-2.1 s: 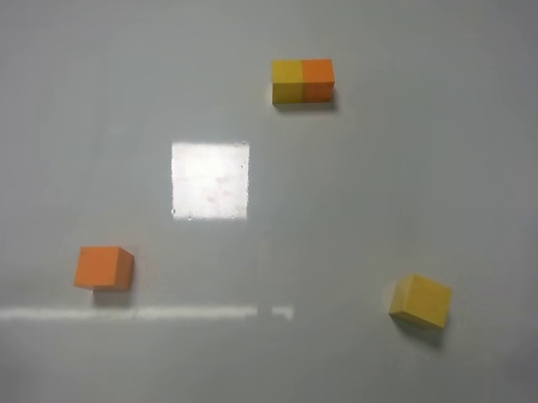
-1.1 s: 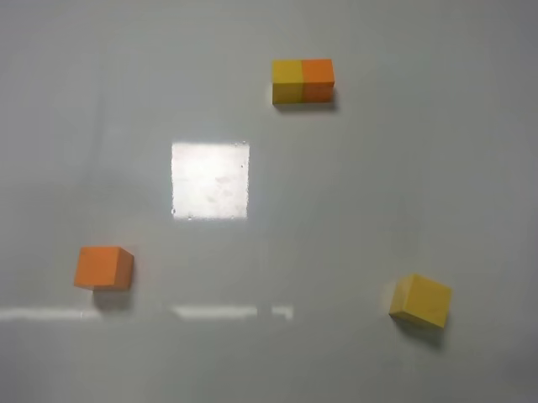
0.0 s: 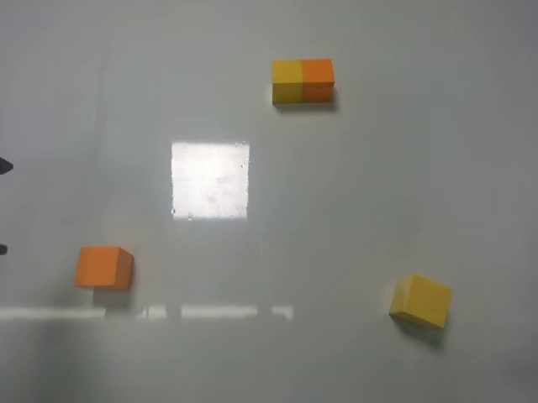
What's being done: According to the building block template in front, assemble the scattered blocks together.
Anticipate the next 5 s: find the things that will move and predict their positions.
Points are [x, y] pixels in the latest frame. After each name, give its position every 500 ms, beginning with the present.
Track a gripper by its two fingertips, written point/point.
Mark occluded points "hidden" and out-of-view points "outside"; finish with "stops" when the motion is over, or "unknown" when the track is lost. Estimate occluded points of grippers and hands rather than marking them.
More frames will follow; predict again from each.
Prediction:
orange cube: [104, 268] [104, 268] [104, 268] [104, 268] [107, 240] [109, 211] [247, 145] [332, 140] [335, 153] [337, 160] [337, 160]
left gripper: [12, 166]/[6, 249] [46, 189]/[39, 267] [80, 212]/[72, 284] [115, 234]/[105, 302] [116, 214]/[107, 270] [116, 192]/[108, 236] [248, 127]/[246, 168] [330, 123]/[332, 159] [333, 137]/[335, 172] [335, 139]/[338, 181] [334, 130]/[337, 187]

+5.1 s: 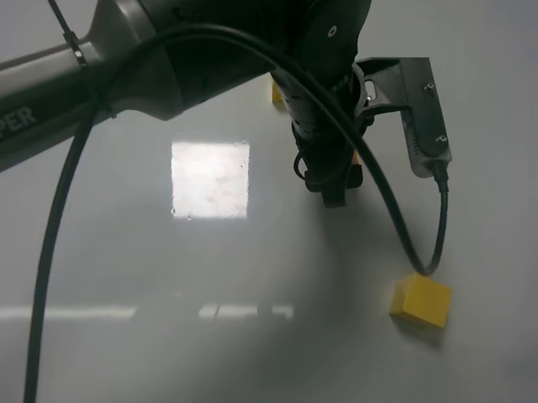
left gripper: [334, 128]/[337, 189] [316, 77]/[319, 133] [192, 52]/[194, 98] [39, 35]/[55, 83] outside outside outside outside outside outside outside

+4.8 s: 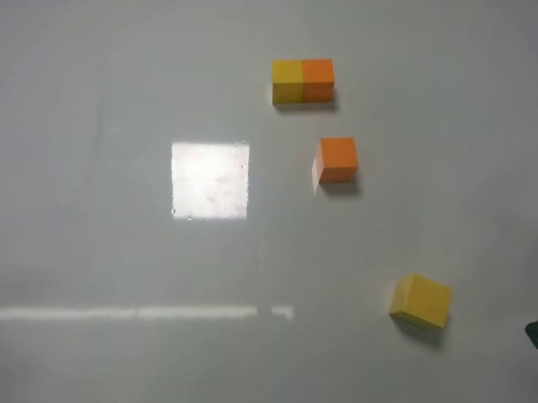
yellow cube: [421, 301] [421, 301] [421, 301] [421, 301] [422, 302] [422, 303] [426, 299] [416, 264] [379, 203] [324, 139] hidden
right gripper: [526, 328]/[536, 401] [484, 287]/[478, 360] [447, 254]/[428, 325] [424, 256]/[404, 318] [406, 268]/[387, 324] [401, 278]/[385, 326] [402, 275]/[387, 317] [392, 243]/[381, 285] [357, 184]/[351, 228] [300, 122]/[299, 169] [243, 137]/[243, 179]

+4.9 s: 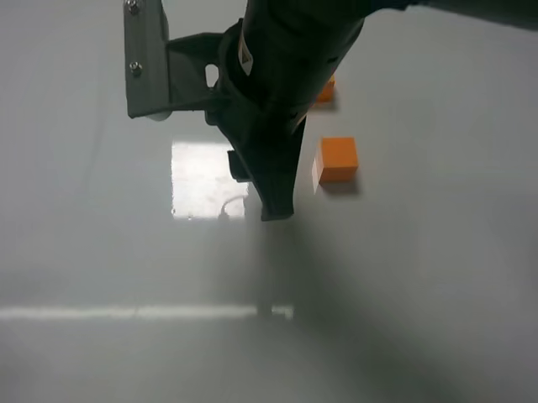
right gripper: [242, 136]/[240, 178] [248, 141]/[250, 181] [264, 144]/[266, 184] [281, 147]/[283, 186] [287, 144]/[292, 182] [289, 135]/[295, 189] [301, 131]/[306, 189] [316, 129]/[319, 186] [320, 128]/[323, 184] [318, 129]/[321, 182] [318, 133]/[320, 179]

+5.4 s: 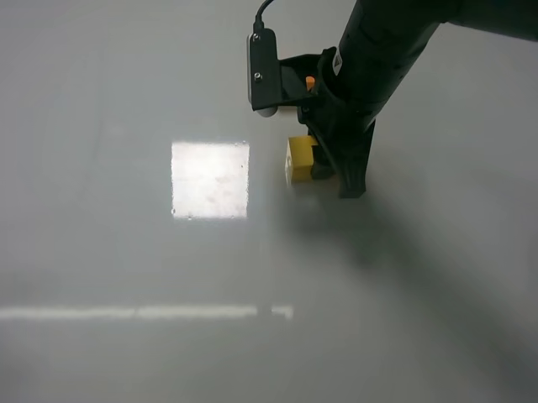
right gripper: [318, 137]/[319, 176] [316, 136]/[314, 176] [312, 129]/[309, 180] [309, 109]/[303, 161] [358, 62]/[351, 102] [478, 37]/[475, 70] [536, 50]/[536, 81] outside outside outside outside

